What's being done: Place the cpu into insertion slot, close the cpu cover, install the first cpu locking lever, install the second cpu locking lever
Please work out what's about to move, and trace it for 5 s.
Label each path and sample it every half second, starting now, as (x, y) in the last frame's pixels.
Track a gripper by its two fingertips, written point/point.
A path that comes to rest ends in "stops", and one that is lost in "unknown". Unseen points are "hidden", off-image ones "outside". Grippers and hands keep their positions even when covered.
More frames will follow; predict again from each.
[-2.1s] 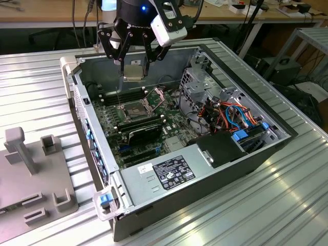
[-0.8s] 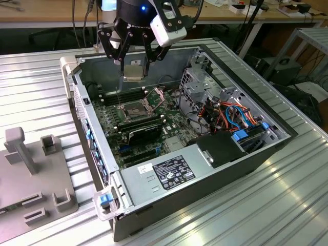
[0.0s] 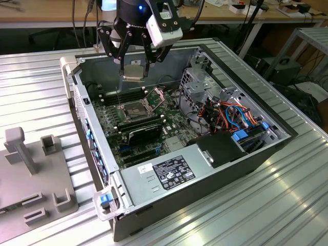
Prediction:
gripper: (145, 74)/(124, 73) (144, 73)/(123, 71) (143, 73)/(123, 70) (143, 75)/(123, 71) (143, 77)/(124, 71) (142, 79)/(124, 72) stops

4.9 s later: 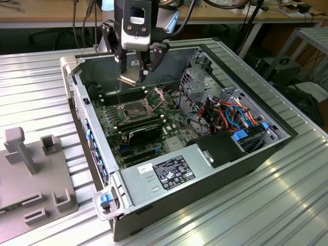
silver square cpu: (131, 76) (131, 77) (131, 77) (131, 78) (133, 78) (134, 78) (135, 77) (137, 77) (137, 78) stops
gripper: (142, 80)/(125, 72) (141, 81)/(125, 73) (141, 82)/(125, 73) (140, 83)/(126, 73) (140, 83)/(126, 73) (143, 82)/(129, 73) (145, 82)/(131, 72) (146, 81)/(133, 72) (146, 83)/(134, 73) (145, 85)/(134, 74) (144, 86)/(135, 75)

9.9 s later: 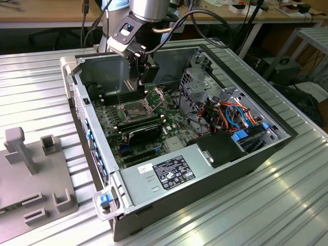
silver square cpu: (135, 84) (137, 86) (138, 87) (139, 89) (139, 92) (139, 94) (139, 96) (139, 98) (138, 100) (138, 101) (137, 103)
gripper: (140, 89)/(134, 79) (141, 91)/(135, 80) (144, 92)/(137, 81) (144, 94)/(138, 83) (144, 96)/(138, 86) (144, 98)/(137, 88) (143, 101)/(137, 91) (143, 101)/(137, 91) (142, 103)/(136, 93) (141, 105)/(135, 95) (140, 107)/(134, 97)

